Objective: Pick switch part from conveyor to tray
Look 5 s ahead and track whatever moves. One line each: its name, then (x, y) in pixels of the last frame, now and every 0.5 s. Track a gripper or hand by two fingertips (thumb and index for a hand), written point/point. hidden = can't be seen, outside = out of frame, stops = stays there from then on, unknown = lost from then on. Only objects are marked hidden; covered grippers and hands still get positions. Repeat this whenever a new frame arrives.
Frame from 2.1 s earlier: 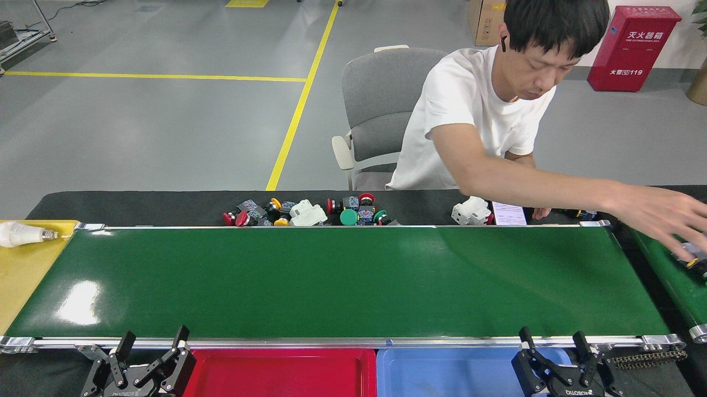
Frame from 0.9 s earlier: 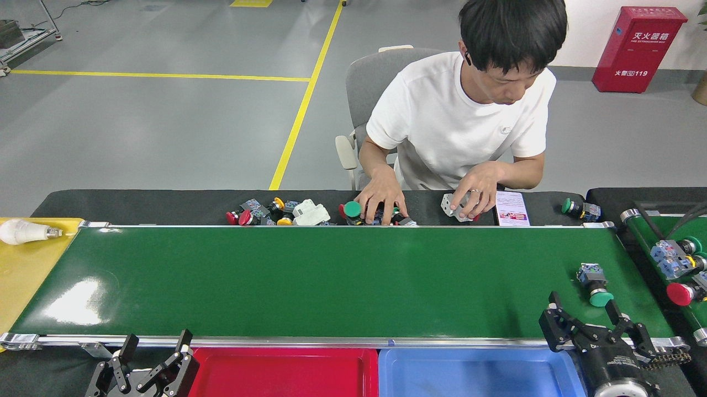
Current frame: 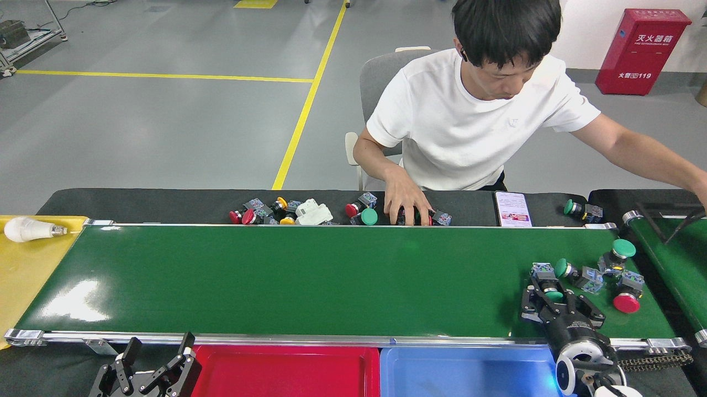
green push-button switch: (546, 282) (449, 263) (336, 374) hidden hidden hidden hidden hidden hidden hidden hidden
green push-button switch: (579, 276) (556, 276) (538, 278) (515, 278) (485, 276) (454, 273) (424, 272) (401, 271) (375, 271) (348, 272) (315, 272)
green push-button switch: (616, 257) (594, 258) (576, 261) (554, 261) (524, 259) (493, 257) (462, 255) (436, 254) (411, 254) (383, 254) (351, 254)
red push-button switch: (629, 292) (605, 293) (587, 297) (564, 298) (531, 295) (500, 291) (470, 287) (449, 284) (399, 323) (321, 388) hidden
white circuit breaker: hidden (706, 265) (699, 274) (674, 281) (612, 285) (573, 281) (541, 277) (518, 277) (492, 277) (464, 275) (430, 275)
green push-button switch: (411, 218) (436, 218) (455, 216) (457, 211) (498, 187) (547, 209) (582, 253) (568, 259) (544, 259) (517, 258) (484, 257)
red push-button switch: (435, 218) (457, 218) (442, 211) (418, 210) (489, 190) (570, 217) (616, 277) (601, 285) (575, 284) (546, 283) (512, 280)
red push-button switch: (360, 204) (364, 204) (369, 204) (372, 204) hidden hidden (433, 179) (618, 230) (668, 265) (635, 276) (600, 293)
red push-button switch: hidden hidden hidden hidden hidden hidden hidden hidden hidden (669, 242) (632, 241)
green push-button switch: (583, 211) (587, 212) (594, 215) (599, 217) (592, 214) (584, 212) (578, 211) (575, 210) hidden (562, 203) (565, 194)
green push-button switch: (366, 218) (368, 218) (374, 218) (377, 218) (389, 219) (416, 204) (446, 181) (649, 209) hidden (696, 250) (664, 245)
yellow push-button switch: (274, 212) (277, 212) (284, 210) (287, 210) (282, 210) (275, 211) (268, 213) (267, 213) (266, 213) (262, 214) (257, 216)
red push-button switch: (245, 210) (249, 209) (255, 208) (258, 207) (254, 209) (246, 210) (238, 212) (237, 212) (236, 212) (231, 214) (223, 217)
red push-button switch: (256, 214) (260, 214) (266, 212) (270, 212) (265, 213) (257, 215) (250, 216) (249, 216) (248, 216) (243, 218) (237, 220)
yellow push-button switch: (289, 216) (293, 216) (298, 214) (302, 214) (297, 215) (289, 216) (283, 217) (282, 217) (281, 217) (277, 218) (270, 220)
red push-button switch: (328, 223) (330, 223) (335, 223) (338, 223) (333, 223) (326, 224) (320, 225) (319, 225) (318, 225) (315, 225) (308, 226)
white circuit breaker: (313, 213) (316, 213) (322, 212) (325, 212) (320, 212) (313, 214) (306, 215) (305, 215) (304, 215) (300, 215) (293, 216)
hand (person's right) on the left: (425, 204)/(432, 214) (445, 207)/(453, 226) (455, 198)/(447, 210) (424, 201)/(410, 207) (401, 208)/(380, 214) (418, 198)/(405, 210) (447, 176)/(443, 188) (644, 212)/(659, 229) (651, 231)/(655, 247) (447, 198)/(442, 204) (281, 212)/(240, 215)
hand (person's left) on the right: (706, 212)/(706, 210) (558, 175)/(571, 184) (472, 201)/(477, 217) (457, 202)/(461, 222) (496, 181)/(504, 198) (534, 190)/(557, 206) (557, 219)/(591, 229) outside outside (537, 206)/(570, 207) (551, 198)/(574, 200)
robot's left gripper: (141, 341)/(191, 337) (150, 339)/(200, 338) (152, 334)/(201, 332) (164, 326)/(212, 323) (159, 324)/(207, 320) (137, 328)/(187, 321) (150, 325)/(199, 320) (161, 326)/(209, 322) (213, 307)/(260, 315) (277, 270)/(318, 284) (289, 274)/(328, 289)
robot's right gripper: (549, 284)/(541, 283) (439, 261)/(432, 263) (345, 378)/outside (413, 277)/(372, 299) (545, 308)/(495, 302) (546, 321)/(496, 317) (504, 292)/(459, 287) (458, 280)/(439, 280) (400, 332)/(383, 339) (348, 371)/outside (469, 293)/(426, 301)

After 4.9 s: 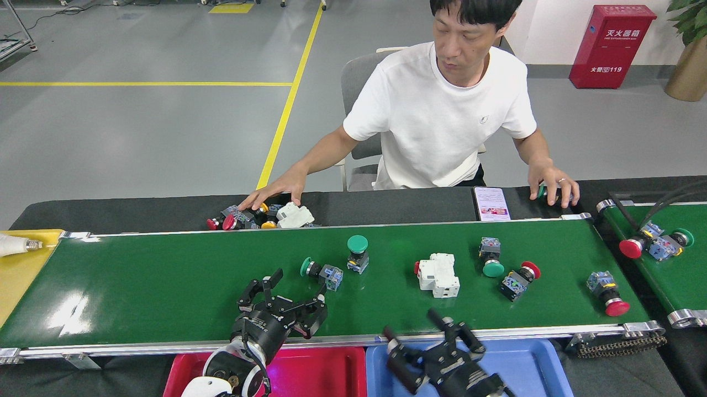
green push-button switch: (321, 272) (297, 272) (273, 282) (225, 344) (227, 384) (237, 396) (235, 396) (232, 396) (227, 396) (229, 396) (239, 396)
green push-button switch: (358, 254) (330, 253) (311, 249) (288, 252) (272, 253) (249, 253) (222, 254) (188, 257) (163, 261) (153, 294) (204, 361)
white circuit breaker: (437, 275) (408, 275) (384, 276) (362, 277) (345, 277) (322, 278) (295, 279) (263, 281) (234, 284) (214, 284) (199, 282)
green push-button switch: (490, 257) (462, 256) (439, 256) (419, 258) (407, 256) (387, 256) (361, 256) (331, 257) (303, 259) (284, 259) (269, 258)
red push-button switch: (519, 280) (491, 279) (466, 279) (445, 280) (431, 277) (414, 279) (324, 370) (319, 374) (316, 375) (318, 375) (324, 374)
red push-button switch: (608, 293) (577, 292) (552, 292) (531, 296) (513, 298) (489, 300) (461, 300) (427, 299) (398, 300) (376, 301) (359, 302)
red push-button switch: (641, 240) (604, 242) (575, 238) (558, 242) (544, 245) (524, 247) (498, 246) (468, 245) (440, 245) (423, 246) (410, 247)
green push-button switch: (549, 193) (601, 206) (590, 246) (571, 250) (555, 253) (534, 255) (508, 255) (476, 253) (447, 253) (428, 255) (413, 255)
green push-button switch: (671, 245) (650, 246) hidden hidden hidden hidden hidden hidden hidden hidden hidden
yellow push-button switch: (258, 216) (254, 217) (252, 217) (254, 214) (274, 173) (570, 200) (584, 242) (546, 243) (519, 242) (501, 244) (489, 246)
red push-button switch: (224, 216) (220, 221) (218, 222) (227, 219) (249, 181) (577, 194) (614, 248) (575, 244) (547, 242) (530, 244) (517, 249)
red push-button switch: (239, 219) (233, 222) (234, 221) (239, 221) (256, 178) (572, 219) (608, 280) (574, 277) (545, 276) (526, 278) (512, 283)
yellow push-button switch: (272, 219) (266, 221) (264, 220) (270, 219) (275, 217) (276, 216) (275, 216) (270, 218) (301, 218) (336, 218) (416, 221)
red push-button switch: (309, 226) (303, 226) (302, 227) (306, 226) (312, 225) (313, 225) (311, 225) (308, 226) (337, 224) (362, 219) (439, 215)
white circuit breaker: (295, 216) (288, 217) (286, 217) (291, 216) (296, 215) (297, 215) (296, 215) (292, 217) (315, 210) (336, 207) (419, 207)
hand (person's right) on the left: (296, 205)/(254, 208) (245, 228)/(208, 231) (250, 224)/(224, 230) (247, 215)/(228, 228) (267, 171)/(248, 185) (576, 194)/(595, 219) (567, 211)/(581, 233) (309, 207)/(274, 219) (324, 200)/(302, 213) (343, 199)/(324, 212) (422, 194)/(408, 214)
hand (person's left) on the right: (532, 198)/(551, 203) (580, 193)/(611, 188) (521, 171)/(534, 171) (516, 179)/(528, 183) (520, 183)/(531, 192) outside outside (513, 190)/(519, 197) (420, 183)/(422, 190) (375, 194)/(376, 209) (432, 192)/(444, 215)
robot's left gripper: (283, 274)/(323, 288) (286, 256)/(324, 268) (282, 257)/(297, 261) (239, 295)/(249, 298) (209, 358)/(252, 379) (128, 363)/(178, 359) (174, 286)/(219, 286) (182, 245)/(222, 246) (166, 255)/(170, 255) (171, 274)/(174, 274) (221, 351)/(264, 371)
robot's right gripper: (425, 317)/(385, 335) (565, 321)/(515, 319) (515, 304)/(467, 306) (464, 287)/(420, 288) (440, 276)/(416, 276) (419, 271)/(413, 272) (345, 355)/(302, 389) (383, 303)/(339, 324) (513, 313)/(462, 313) (483, 288)/(435, 288) (423, 265)/(395, 267)

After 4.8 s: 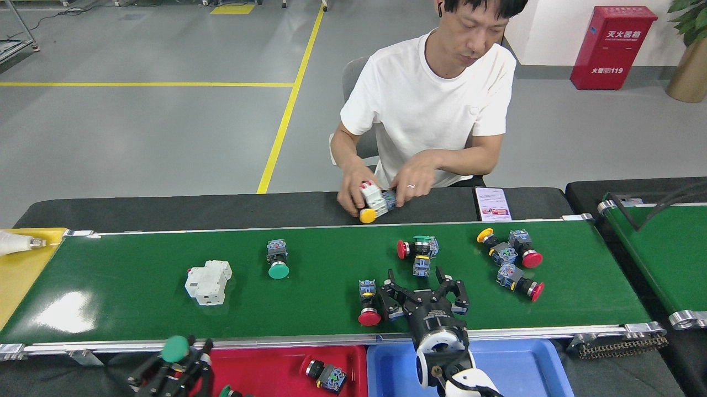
green push-button switch: (235, 396) (245, 396) (251, 396) (250, 396) hidden hidden hidden hidden hidden hidden hidden
green push-button switch: (177, 356) (246, 367) (292, 375) (287, 376) stops
white circuit breaker: (208, 282) (187, 282) (162, 282) (132, 284) (115, 277) (108, 268) (147, 306) (205, 325) (268, 351) (343, 382) (395, 396)
green push-button switch: (277, 258) (257, 258) (233, 259) (204, 262) (178, 265) (149, 269) (134, 268) (119, 265) (100, 265) (75, 267) (47, 272)
red push-button switch: (368, 302) (344, 303) (318, 304) (287, 305) (259, 307) (225, 311) (206, 310) (187, 308) (165, 309) (137, 311) (107, 315)
red push-button switch: (418, 247) (398, 248) (375, 249) (346, 250) (320, 251) (291, 254) (274, 254) (258, 253) (238, 254) (213, 256) (187, 259)
green push-button switch: (421, 256) (401, 255) (361, 289) (278, 382) (228, 396) stops
yellow push-button switch: (497, 246) (478, 247) (454, 248) (425, 247) (400, 247) (369, 248) (353, 250) (336, 250) (317, 251) (293, 253) (266, 255)
red push-button switch: (525, 248) (505, 249) (482, 250) (452, 249) (426, 250) (397, 249) (381, 251) (364, 252) (344, 253) (319, 254) (293, 256)
red push-button switch: (520, 282) (499, 284) (474, 284) (443, 283) (416, 283) (385, 283) (366, 286) (348, 286) (327, 287) (300, 289) (272, 291)
yellow push-button switch: (378, 207) (473, 242) (529, 265) (496, 263) (469, 262) (439, 262) (422, 265) (407, 261) (389, 259) (364, 260) (338, 261)
red push-button switch: (398, 198) (501, 239) (562, 266) (531, 262) (504, 262) (473, 260) (457, 264) (440, 265) (424, 264) (415, 266) (474, 257)
white circuit breaker: (373, 197) (487, 222) (573, 247) (582, 265) (555, 264) (524, 262) (508, 266) (490, 268) (470, 270) (445, 271) (417, 271)
hand (person's right) on the left: (379, 187)/(362, 206) (487, 204)/(477, 226) (574, 220)/(565, 242) (567, 220)/(555, 234) (466, 192)/(471, 206) (463, 191)/(470, 208) (466, 193)/(472, 210) (477, 196)/(480, 210) (480, 197)/(482, 210) (476, 197)/(478, 210) (474, 196)/(476, 207)
hand (person's left) on the right: (391, 184)/(399, 205) (494, 203)/(513, 231) (553, 204)/(577, 230) (509, 176)/(527, 187) (474, 184)/(499, 202) outside outside outside outside outside outside
robot's left gripper: (201, 339)/(214, 343) (222, 349)/(266, 368) (108, 329)/(157, 323) (114, 292)/(161, 287) (87, 273)/(127, 268) (108, 263)/(115, 262) (158, 305)/(164, 306) (201, 312)/(207, 314) (270, 340)/(276, 344) (353, 380)/(360, 388) (383, 385)/outside
robot's right gripper: (435, 270)/(393, 273) (409, 264)/(402, 265) (376, 277)/(369, 280) (314, 363)/outside (431, 267)/(387, 280) (520, 328)/(472, 332) (472, 288)/(426, 289) (459, 271)/(419, 271) (423, 257)/(417, 258) (406, 275)/(398, 277) (477, 253)/(470, 254)

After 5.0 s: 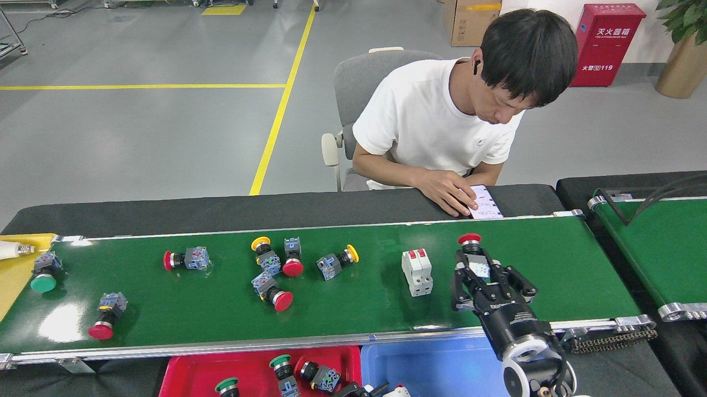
green push-button switch: (284, 377) (284, 377) (285, 375) (285, 374) (281, 375) (279, 375) (280, 375) (283, 375) (282, 376) (274, 378) (264, 380)
white circuit breaker: (395, 396) (409, 396) (410, 396) (410, 396) (407, 396) (405, 396) (406, 396) (408, 396) (406, 396) (399, 396) (391, 396)
green push-button switch: (46, 272) (14, 281) (7, 282) (2, 283) (0, 287) hidden hidden hidden hidden hidden hidden
red push-button switch: (317, 375) (317, 375) (318, 374) (318, 374) (315, 375) (313, 375) (315, 376) (317, 376) (316, 377) (308, 378) (299, 380)
red push-button switch: (107, 315) (81, 317) (59, 317) (33, 319) (7, 322) hidden hidden hidden hidden hidden hidden
red push-button switch: (187, 259) (163, 260) (143, 260) (120, 261) (90, 265) (64, 268) (43, 269) (18, 277) (8, 282) (7, 282) hidden
green push-button switch: (230, 396) (230, 396) (231, 396) (231, 396) (227, 396) (226, 396) (226, 396) (228, 396) (226, 396) (218, 396) (209, 396)
yellow push-button switch: (266, 255) (242, 257) (222, 258) (199, 259) (169, 261) (145, 260) (124, 261) (102, 262) (75, 265) (36, 276) hidden
red push-button switch: (293, 256) (269, 258) (248, 259) (225, 260) (196, 262) (172, 262) (154, 266) (133, 269) (106, 271) (70, 280) (31, 294)
red push-button switch: (272, 291) (247, 293) (224, 293) (200, 294) (168, 296) (145, 289) (199, 346) (243, 382) (248, 384) (241, 387) (232, 391)
yellow push-button switch: (338, 261) (313, 262) (293, 263) (269, 264) (240, 267) (213, 270) (191, 272) (167, 273) (141, 276) (108, 283) (77, 291)
red push-button switch: (475, 257) (464, 271) (385, 336) (327, 384) hidden hidden hidden hidden hidden hidden hidden
white circuit breaker: (416, 271) (393, 272) (371, 274) (347, 275) (317, 277) (289, 279) (266, 282) (242, 283) (215, 286) (178, 293) (138, 303)
hand (person's right) on the left: (474, 196)/(476, 207) (482, 193)/(483, 205) (480, 195)/(481, 208) (477, 196)/(478, 210) (473, 196)/(473, 210) (467, 196)/(469, 209) (470, 198)/(469, 211) (469, 197)/(470, 211) (467, 198)/(466, 211) (455, 197)/(454, 209) (440, 190)/(442, 203)
robot's left gripper: (383, 385)/outside (205, 329)/(249, 342) (122, 325)/(170, 326) (148, 318)/(195, 324) (163, 293)/(207, 295) (156, 284)/(158, 284) (193, 338)/(196, 339) (227, 377)/outside (93, 347)/(141, 344) (74, 297)/(122, 291) (79, 290)/(85, 289)
robot's right gripper: (478, 253)/(470, 254) (464, 266)/(455, 268) (325, 363)/outside (385, 282)/(348, 304) (564, 284)/(514, 279) (566, 316)/(518, 313) (572, 315)/(524, 315) (571, 315)/(524, 314) (570, 311)/(523, 311) (554, 310)/(508, 313) (543, 311)/(498, 314)

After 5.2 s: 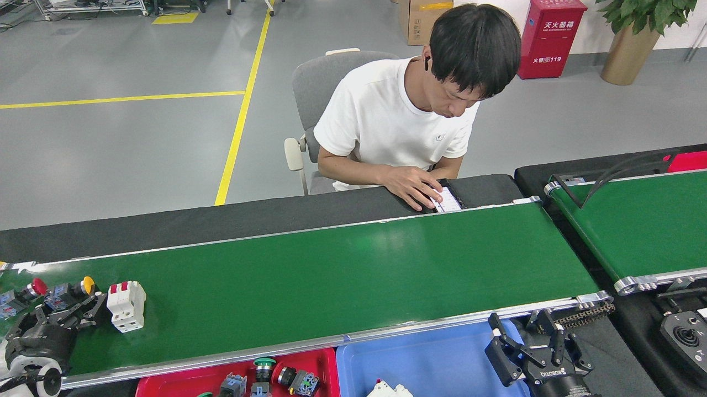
green push-button switch: (262, 380) (265, 380) (269, 379) (266, 381) (247, 389) (230, 396) (232, 396) (253, 386) (284, 375) (292, 373) (294, 373)
white circuit breaker: (389, 396) (391, 396) (395, 396) (393, 396) (378, 396) (363, 396) (364, 396) (383, 396) (409, 396) (415, 396) (417, 396)
red push-button switch: (297, 380) (299, 380) (304, 380) (300, 382) (281, 388) (265, 394) (267, 394) (288, 386) (319, 378) (326, 376) (328, 376)
green push-button switch: (208, 396) (210, 396) (224, 396) (224, 396) hidden hidden hidden hidden (245, 395) stops
red push-button switch: (20, 298) (4, 295) (0, 291) hidden hidden hidden hidden hidden (13, 279) stops
red push-button switch: (230, 391) (232, 391) (243, 389) (241, 392) (224, 396) hidden hidden (233, 396) (261, 387) (268, 384) (271, 383)
yellow push-button switch: (71, 292) (111, 332) (189, 396) (199, 396) hidden hidden hidden hidden (203, 391) stops
white circuit breaker: (126, 305) (136, 293) (127, 293) (96, 299) (42, 321) hidden (13, 322) (143, 338) (321, 375) (424, 394) (444, 396)
hand (person's right) on the left: (441, 189)/(441, 201) (440, 193)/(442, 206) (461, 188)/(457, 200) (452, 191)/(450, 203) (414, 189)/(417, 202) (391, 185)/(394, 197) (391, 187)/(394, 199) (428, 192)/(427, 202) (470, 197)/(470, 210) (472, 193)/(474, 206) (410, 188)/(407, 200)
robot's left gripper: (78, 290)/(81, 289) (120, 323)/(123, 323) (185, 391)/outside (115, 379)/(165, 384) (0, 343)/(57, 327) outside outside (144, 358)/(148, 358) (315, 380)/(318, 385) (413, 395)/outside (342, 340)/(380, 380)
robot's right gripper: (542, 314)/(497, 317) (549, 316)/(504, 318) (561, 322)/(515, 322) (562, 320)/(515, 321) (567, 321)/(520, 320) (567, 322)/(520, 321) (567, 322)/(520, 321) (600, 332)/(551, 327) (614, 337)/(564, 330) (624, 328)/(574, 319) (595, 311)/(547, 307)

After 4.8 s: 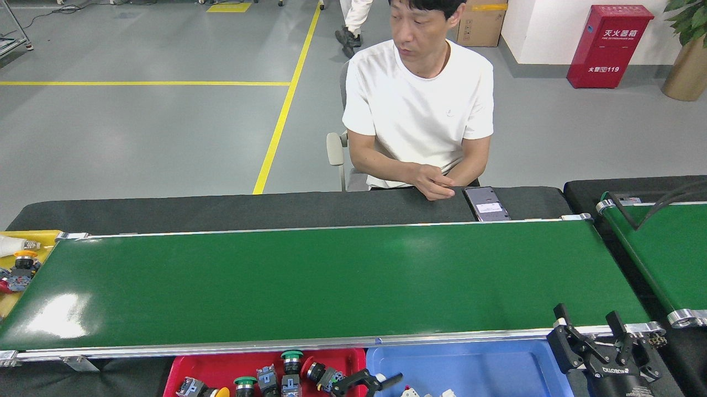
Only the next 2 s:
yellow push-button switch: (23, 269) (36, 262) (43, 258) stops
red push-button switch: (13, 279) (25, 272) (31, 268) stops
hand (person's right) on the left: (454, 183)/(453, 194) (343, 195)/(338, 208) (281, 201)/(276, 214) (202, 198)/(184, 203) (102, 194)/(64, 192)
robot's left gripper: (396, 377)/outside (231, 312)/(274, 328) (174, 316)/(221, 322) (157, 317)/(208, 321) (169, 333)/(218, 335)
robot's right gripper: (613, 315)/(564, 308) (566, 310)/(521, 306) (572, 309)/(526, 306) (573, 357)/(528, 357) (614, 345)/(558, 339)

